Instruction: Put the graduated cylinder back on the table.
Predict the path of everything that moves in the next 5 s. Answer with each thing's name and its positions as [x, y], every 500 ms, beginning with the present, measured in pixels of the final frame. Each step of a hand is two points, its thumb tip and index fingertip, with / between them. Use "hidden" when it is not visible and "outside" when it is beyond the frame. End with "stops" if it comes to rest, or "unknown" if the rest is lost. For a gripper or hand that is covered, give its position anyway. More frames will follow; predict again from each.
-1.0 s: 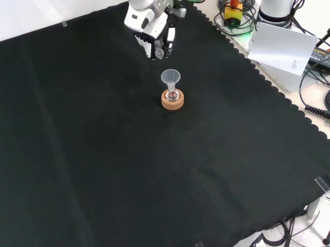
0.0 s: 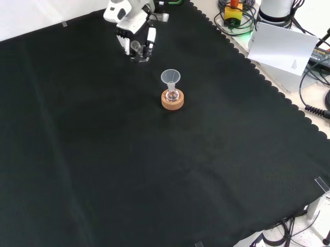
clear graduated cylinder: [139, 51] [126, 54] [112, 52] [108, 55] [107, 60] [110, 65] [110, 68] stops
five-fingered robot hand: [146, 56]/[133, 57] [131, 59]/[119, 59] [116, 59]/[105, 56] [110, 61]/[101, 59] [110, 66]/[100, 64] [113, 70]/[103, 69] [114, 73]/[102, 72] [114, 74]/[101, 73] [115, 74]/[97, 73] [119, 71]/[88, 69] [120, 61]/[81, 55]

